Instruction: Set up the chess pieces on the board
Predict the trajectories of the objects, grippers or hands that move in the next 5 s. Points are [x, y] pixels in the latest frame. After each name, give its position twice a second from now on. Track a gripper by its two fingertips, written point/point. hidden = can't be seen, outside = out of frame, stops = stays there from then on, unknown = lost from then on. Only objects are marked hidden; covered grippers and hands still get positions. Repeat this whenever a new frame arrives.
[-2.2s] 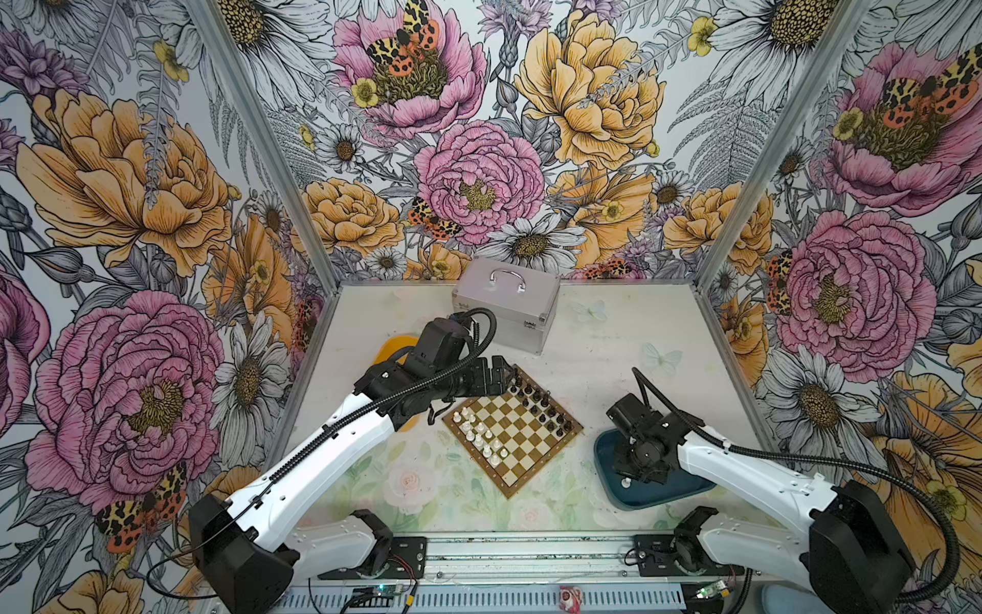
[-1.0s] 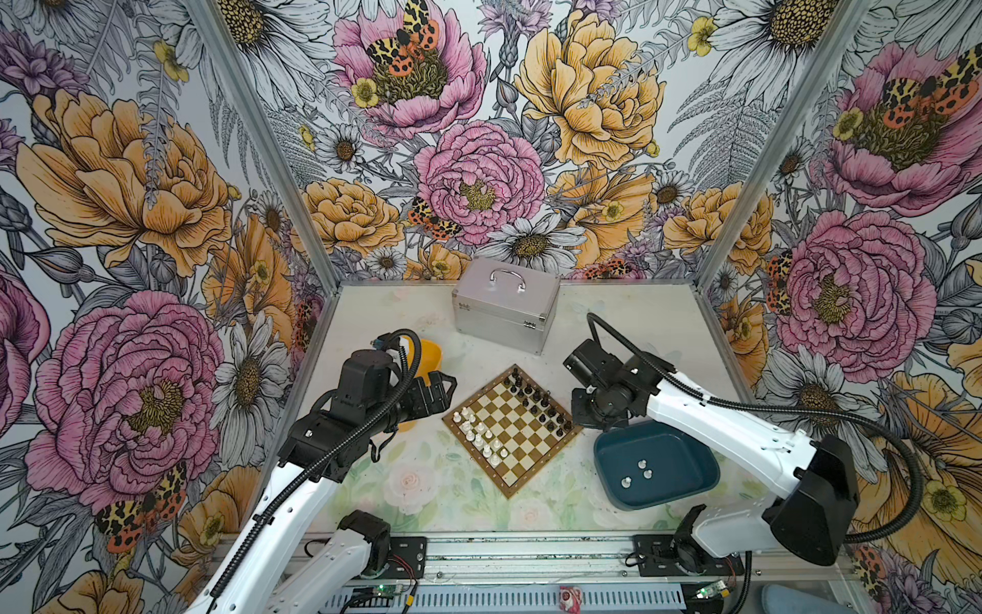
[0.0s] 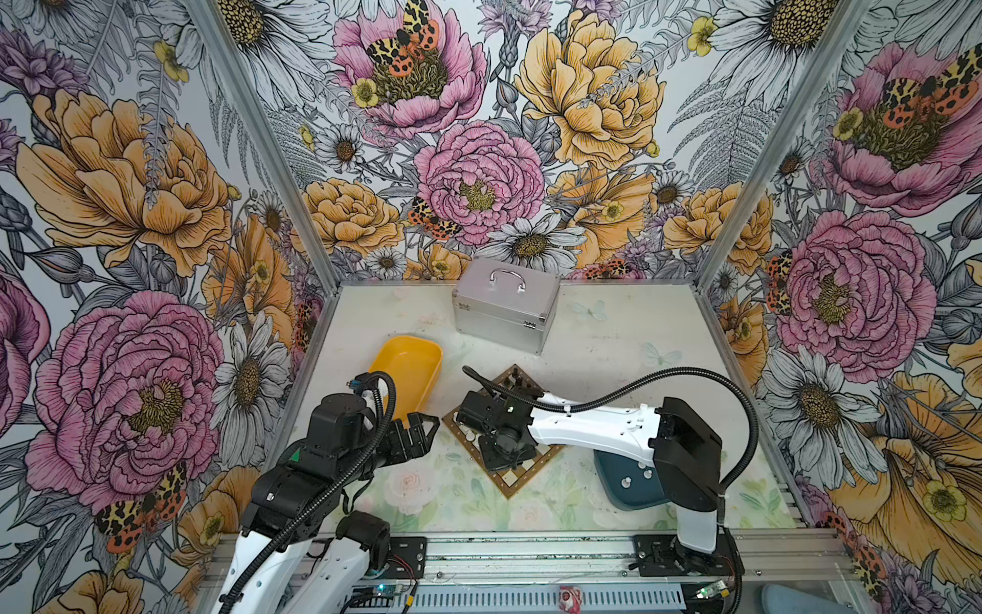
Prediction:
left gripper: [440, 419]/[430, 445] [440, 418]/[430, 444] [440, 418]/[430, 444] [439, 416]/[428, 442] [457, 404]/[446, 428] [484, 394]/[474, 417] [537, 394]/[529, 413] [543, 390]/[535, 408] [543, 390]/[535, 408] [543, 390]/[535, 408] [528, 383]/[520, 403]
right gripper: [489, 468]/[489, 459] [490, 468]/[491, 458] [491, 468]/[492, 458] [489, 470]/[491, 456] [549, 461]/[550, 448] [598, 461]/[600, 449] [620, 488]/[624, 476] [620, 487]/[624, 474] [620, 485]/[626, 476] [621, 485]/[626, 477] [617, 470]/[621, 463]

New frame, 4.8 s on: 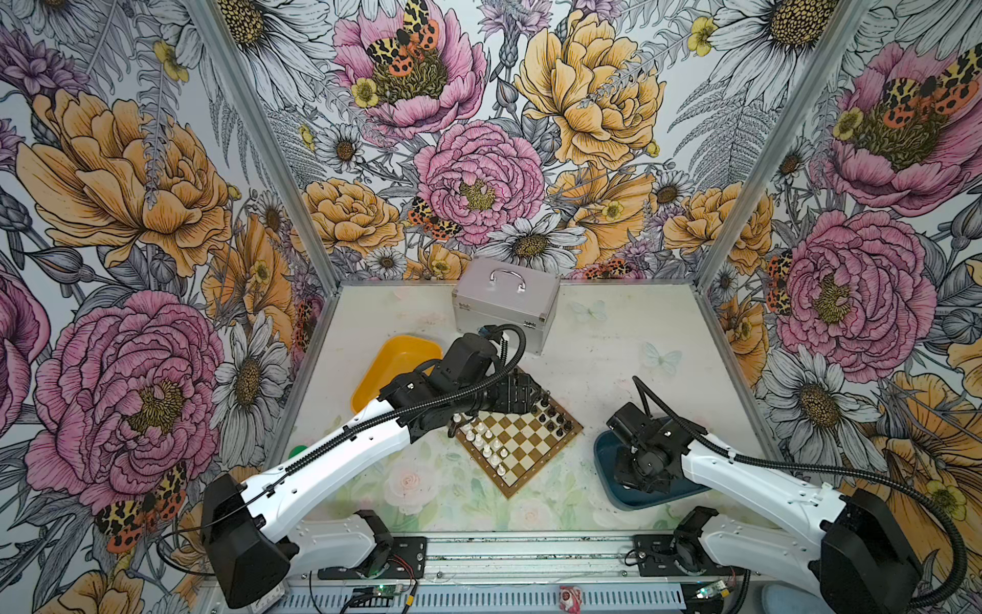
white chess piece: [626, 482] hidden hidden hidden hidden hidden hidden hidden hidden hidden [502, 470]
left gripper: [543, 390]/[535, 408] [505, 371]/[496, 394] [456, 385]/[448, 411] [443, 401]/[434, 429] [439, 407]/[430, 438] [439, 407]/[430, 438] [439, 406]/[430, 437] stops
right gripper: [621, 485]/[626, 477] [611, 448]/[614, 441] [557, 441]/[558, 433] [508, 469]/[510, 460] [496, 477]/[499, 468] [497, 477]/[500, 468] [497, 477]/[500, 467] [497, 476]/[500, 466] [497, 476]/[499, 465] [497, 476]/[499, 464] [542, 462]/[543, 450]

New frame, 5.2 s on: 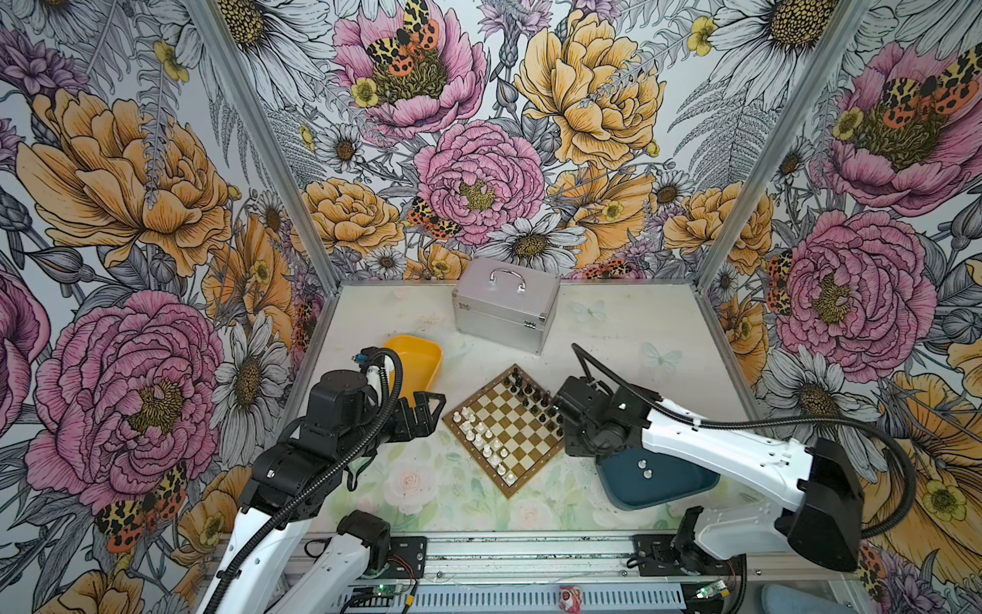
left gripper: [447, 398]/[434, 428] [531, 411]/[517, 431] [558, 404]/[548, 422] [562, 394]/[552, 414] [555, 387]/[546, 407] [552, 384]/[545, 405] [535, 385]/[525, 404] [498, 391]/[486, 415] [463, 409]/[450, 439] [451, 424]/[437, 453] [451, 424]/[437, 453]
right gripper: [566, 454]/[568, 442] [623, 468]/[626, 456] [638, 468]/[643, 457] [634, 465]/[641, 457] [635, 465]/[641, 459] [635, 465]/[641, 459] [624, 442]/[629, 435] [577, 426]/[579, 419] [512, 445]/[514, 438] [500, 459]/[502, 451] [501, 460]/[502, 452]

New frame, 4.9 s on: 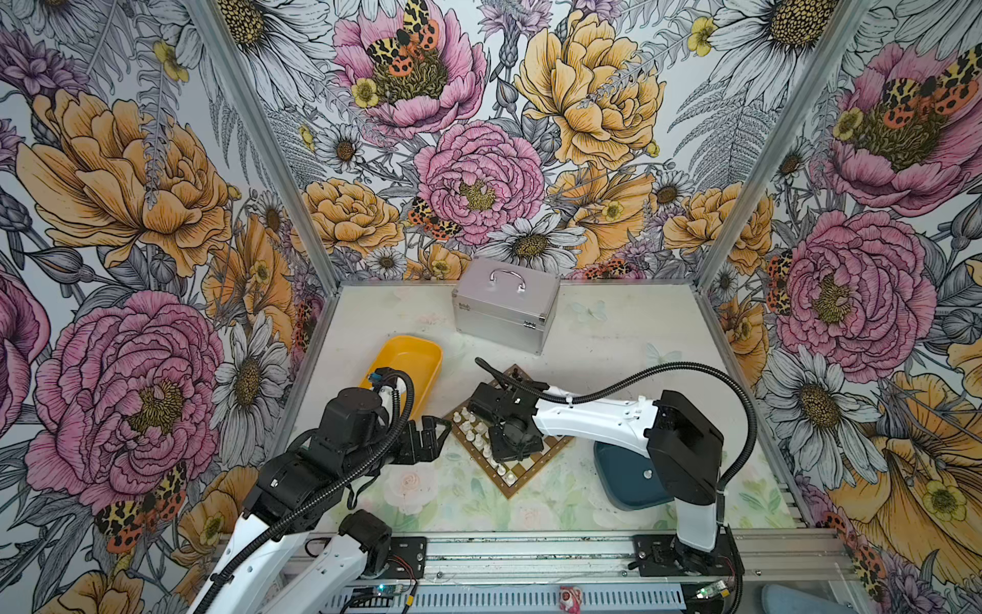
white chess pawn: [648, 474] [648, 474] [648, 474] [648, 474] [648, 474] hidden hidden [672, 473] [672, 473] hidden [672, 473]
dark teal tray: [657, 467] [657, 467] [657, 467] [657, 467] [657, 467] [674, 463] [688, 461] stops
left gripper: [451, 424]/[437, 453] [451, 424]/[437, 453] [451, 424]/[437, 453] [451, 424]/[437, 453] [468, 409]/[455, 436] [530, 409]/[519, 430] [571, 411]/[560, 431] [566, 406]/[554, 425] [550, 393]/[541, 408] [538, 389]/[529, 400] [535, 387]/[526, 399]
right gripper: [500, 459]/[502, 451] [503, 462]/[505, 454] [505, 465]/[506, 456] [503, 467]/[506, 454] [533, 460]/[535, 448] [589, 471]/[592, 459] [618, 468]/[623, 455] [646, 464]/[651, 453] [663, 467]/[669, 456] stops

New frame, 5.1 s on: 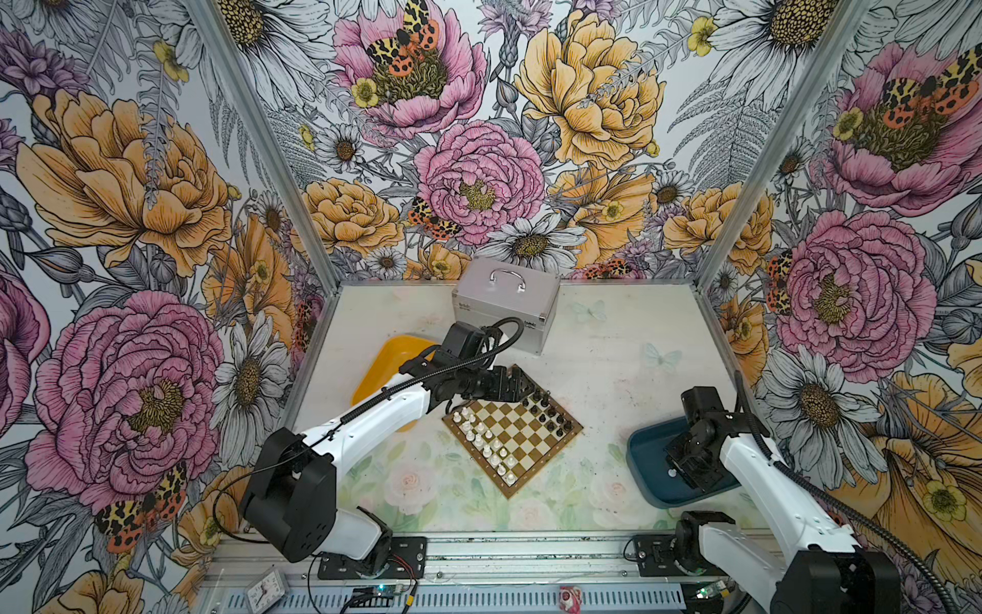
white chess pawn: [672, 473] [672, 473] [672, 473] [672, 472] [671, 463] [667, 430] hidden hidden hidden hidden hidden
left gripper: [535, 387]/[526, 399] [536, 386]/[527, 398] [537, 385]/[527, 397] [537, 384]/[528, 396] [532, 381]/[522, 394] [501, 375]/[492, 392] [466, 396]/[455, 418] [447, 409]/[437, 434] stops
right gripper: [671, 468]/[667, 456] [672, 470]/[668, 460] [674, 473]/[669, 464] [675, 474]/[669, 466] [674, 464]/[668, 457] [654, 427]/[650, 419] [585, 413]/[588, 406] [535, 432]/[537, 424] [513, 454]/[514, 446] [512, 467]/[514, 459] [513, 473]/[514, 464]

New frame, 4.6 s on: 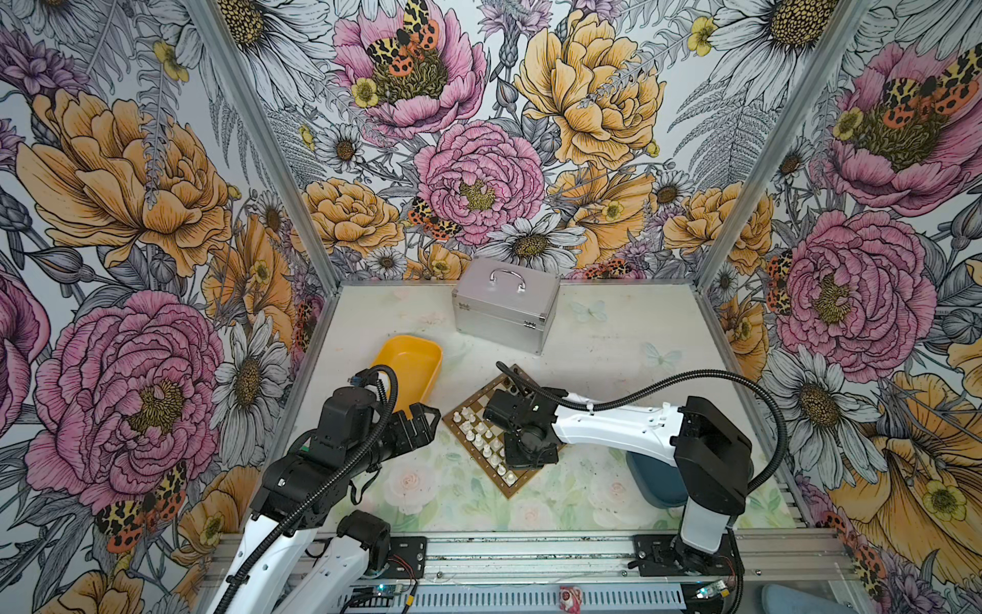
left gripper: [440, 413]/[431, 437] [440, 413]/[431, 437] [440, 411]/[431, 437] [440, 411]/[431, 437] [439, 406]/[431, 432] [436, 393]/[431, 419] [391, 345]/[414, 353] [368, 348]/[404, 344] [356, 370]/[391, 367] [358, 361]/[393, 358] [369, 352]/[404, 348]
right gripper: [513, 468]/[514, 461] [513, 473]/[514, 464] [513, 473]/[514, 465] [512, 473]/[513, 463] [512, 459]/[513, 441] [515, 426]/[513, 393] [621, 359]/[623, 325] [648, 368]/[651, 339] [644, 375]/[649, 347] [631, 384]/[637, 356] [631, 381]/[637, 352]

